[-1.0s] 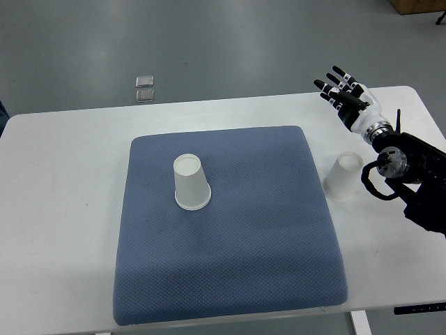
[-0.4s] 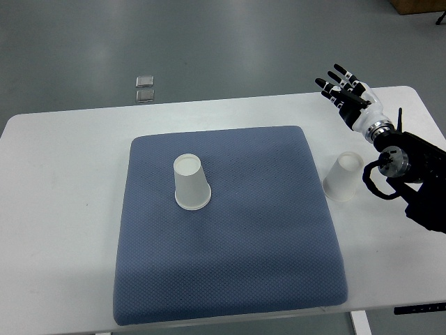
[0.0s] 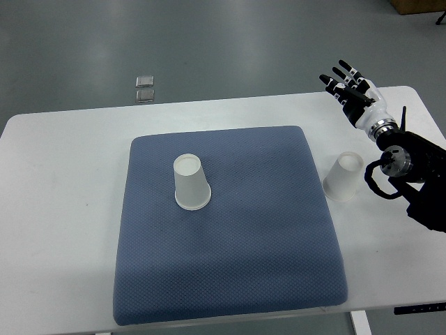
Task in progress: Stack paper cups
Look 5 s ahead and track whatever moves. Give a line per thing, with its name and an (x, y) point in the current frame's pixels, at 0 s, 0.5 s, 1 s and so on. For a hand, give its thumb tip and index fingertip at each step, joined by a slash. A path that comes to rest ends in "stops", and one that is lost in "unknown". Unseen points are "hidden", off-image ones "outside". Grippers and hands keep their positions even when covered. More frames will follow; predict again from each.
white paper cup: (343, 177) (343, 177) (343, 177) (343, 177) (343, 177) (343, 177) (343, 177) (339, 168) (335, 159) (318, 142) (258, 124)
five-fingered robot hand: (321, 77)/(340, 61) (324, 75)/(344, 60) (342, 68)/(360, 53) (355, 87)/(360, 60) (335, 149)/(316, 102) (351, 178)/(321, 137) (358, 179)/(326, 140) (353, 170)/(325, 138) (347, 160)/(324, 135) (330, 144)/(308, 124) (272, 125)/(244, 106)

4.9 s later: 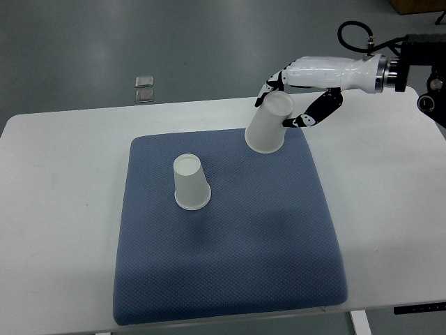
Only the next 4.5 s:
white paper cup: (269, 123) (213, 130) (203, 137) (194, 143) (191, 154) (191, 166) (191, 179) stops
five-fingered robot hand: (284, 124)/(256, 105) (226, 129)/(194, 113) (213, 135)/(182, 120) (201, 141)/(170, 128) (199, 146)/(161, 128) (199, 151)/(151, 127) (200, 156)/(142, 126) (231, 142)/(191, 102) (275, 109)/(280, 67) (297, 109)/(315, 83)

